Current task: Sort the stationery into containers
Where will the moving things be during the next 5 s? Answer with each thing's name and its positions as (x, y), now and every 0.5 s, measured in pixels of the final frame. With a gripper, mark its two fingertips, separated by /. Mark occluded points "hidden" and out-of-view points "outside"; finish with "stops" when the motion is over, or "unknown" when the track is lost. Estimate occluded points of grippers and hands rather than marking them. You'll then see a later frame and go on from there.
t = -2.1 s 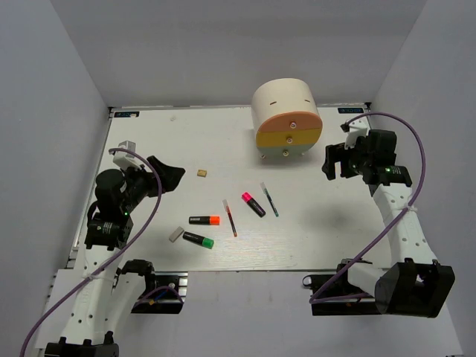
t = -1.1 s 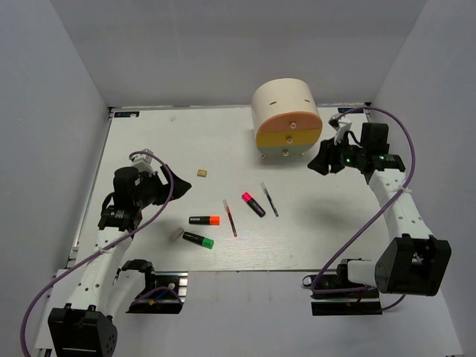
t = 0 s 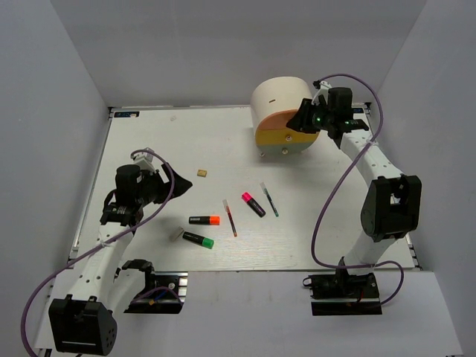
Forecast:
orange drawer: (287, 119) (286, 124) (288, 132) (291, 138) stops
small tan eraser: (202, 173) (202, 173) (202, 173) (202, 173) (202, 173) (202, 173) (205, 173) (210, 172) hidden (280, 126) (297, 135)
robot's left gripper: (174, 189)/(191, 183) (176, 186)/(192, 181) (183, 185)/(198, 178) (190, 178)/(203, 167) (195, 178)/(208, 167) (199, 174)/(208, 166) (199, 177)/(207, 170) (203, 176)/(208, 173) (248, 131)/(252, 130) (281, 122)/(288, 122) (271, 111)/(279, 110)
robot's right gripper: (287, 124)/(292, 125) (286, 125)/(291, 126) (292, 148)/(297, 148) (287, 151)/(298, 151) (287, 155)/(299, 152) (291, 165)/(304, 159) (293, 170)/(307, 163) (295, 175)/(308, 168) (299, 184)/(309, 178) stops

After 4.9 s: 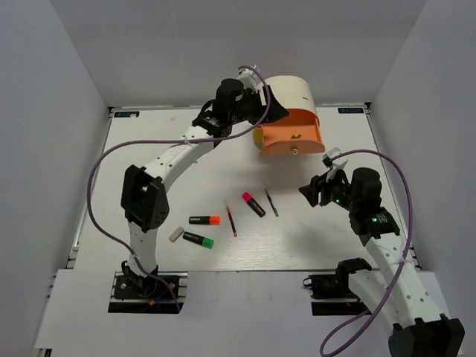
orange drawer: (291, 138) (291, 138) (291, 138) (291, 138) (291, 138) (291, 138) (291, 138) (291, 138) (291, 137) (290, 135) (286, 126)
grey eraser: (176, 234) (176, 234) (176, 234) (176, 234) (177, 231) (188, 201) (242, 137) (275, 126) (293, 138) (292, 135) hidden
robot's left gripper: (273, 113)/(287, 112) (198, 171)/(200, 169) (175, 236)/(182, 212) (173, 241)/(177, 218) (176, 238)/(176, 225) (185, 196)/(187, 193) (245, 132)/(247, 132) (276, 122)/(279, 123) (272, 112)/(286, 114) (222, 148)/(239, 150) (203, 195)/(220, 191)
robot's right gripper: (300, 187)/(311, 180) (303, 194)/(303, 194) (302, 196)/(304, 194) (304, 196)/(307, 194) (304, 196)/(308, 193) (303, 197)/(310, 192) (304, 196)/(308, 193) (302, 194)/(308, 190) (299, 176)/(304, 173) (298, 151)/(300, 149) (294, 135)/(297, 134)

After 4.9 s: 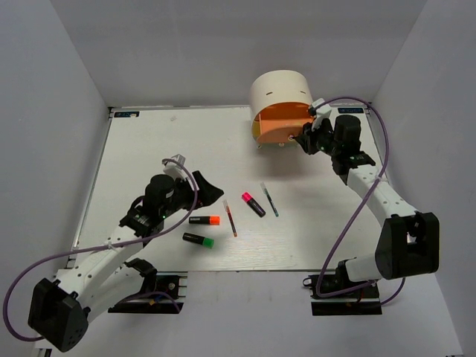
orange drawer: (286, 128) (284, 121) (282, 114) (282, 112) (282, 112) (282, 112) (282, 112) (282, 112) (284, 113) stops
robot's left gripper: (204, 194)/(222, 191) (202, 195)/(219, 191) (200, 199)/(217, 194) (198, 204)/(215, 198) (196, 208)/(213, 201) (195, 211)/(212, 203) (195, 213)/(213, 204) (195, 213)/(213, 205) (195, 212)/(212, 204) (196, 217)/(214, 207) (197, 220)/(213, 204)
robot's right gripper: (296, 137)/(298, 135) (291, 128)/(294, 127) (288, 119)/(293, 116) (287, 118)/(293, 114) (285, 129)/(296, 125) (281, 137)/(291, 137) (280, 130)/(288, 134) (281, 129)/(285, 131) (283, 137)/(286, 139) (285, 142)/(289, 146) (283, 149)/(292, 156)

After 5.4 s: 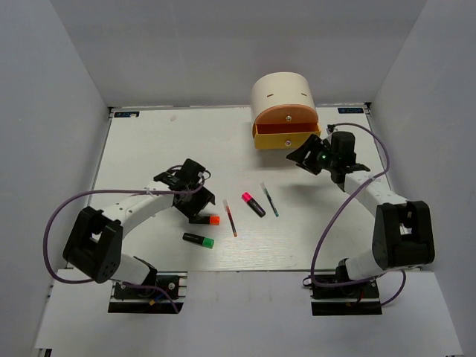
orange-capped black highlighter: (205, 220) (205, 223) (210, 215) (226, 176) (256, 137) (271, 116) (274, 114) (272, 117) (272, 122) hidden hidden
robot's left gripper: (202, 216)/(213, 204) (201, 226)/(210, 215) (206, 224)/(211, 219) (225, 174)/(230, 170) (258, 131)/(262, 127) (271, 117)/(275, 114) (272, 109)/(277, 109) (269, 117)/(275, 117) (268, 117)/(276, 118) (266, 114)/(279, 116) (219, 149)/(233, 145)
robot's right gripper: (288, 156)/(297, 162) (289, 161)/(299, 166) (287, 166)/(301, 166) (295, 179)/(295, 179) (300, 179)/(300, 179) (303, 180)/(303, 180) (305, 180)/(306, 180) (306, 181)/(307, 181) (306, 182)/(308, 182) (305, 184)/(308, 183) (284, 196)/(289, 189)

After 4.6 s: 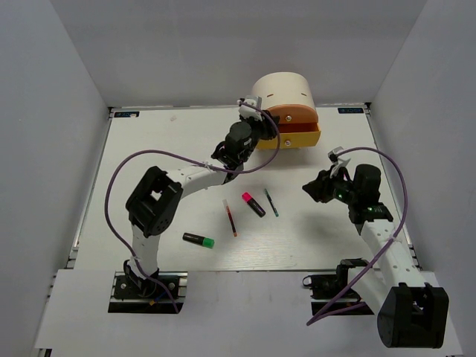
pink-capped black highlighter: (254, 205) (254, 205) (254, 205) (254, 205) (255, 204) (257, 164) (267, 135) (267, 130) (269, 129) (272, 129) (276, 131)
robot's left gripper: (266, 114)/(278, 116) (206, 170)/(222, 161) (186, 234)/(199, 212) (187, 244)/(200, 222) (185, 242)/(201, 222) (187, 246)/(203, 228) stops
robot's right gripper: (303, 186)/(308, 183) (277, 194)/(282, 187) (245, 195)/(255, 185) (248, 204)/(257, 195) (249, 204)/(252, 200) (250, 164)/(253, 159) (260, 134)/(263, 128) (258, 127)/(261, 120) (262, 128)/(264, 121) (265, 125)/(267, 118) (266, 129)/(270, 117)

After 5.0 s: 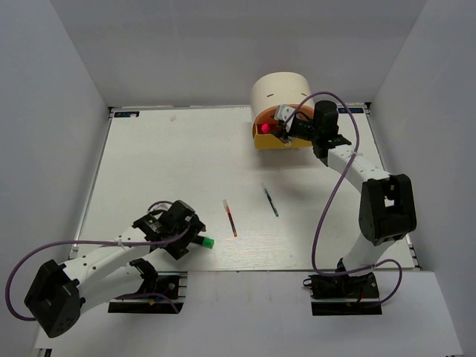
green-capped black highlighter: (198, 240) (198, 240) (200, 236) (217, 201) (253, 129) (265, 117) (271, 113) (272, 117) (273, 122) (274, 126) (274, 129)
robot's left gripper: (188, 249)/(203, 230) (194, 251)/(208, 233) (197, 248)/(205, 238) (217, 206)/(223, 201) (253, 132)/(260, 129) (270, 113)/(276, 111) (268, 114)/(275, 112) (266, 117)/(274, 115) (264, 119)/(274, 117) (263, 120)/(277, 116) (249, 118)/(265, 115)
robot's right gripper: (266, 130)/(270, 117) (275, 116)/(275, 116) (285, 172)/(285, 172) (289, 197)/(298, 186) (296, 194)/(298, 193) (300, 194)/(301, 193) (302, 193)/(304, 192) (304, 192)/(305, 191) (304, 192)/(306, 191) (304, 194)/(307, 191) (297, 198)/(310, 189)

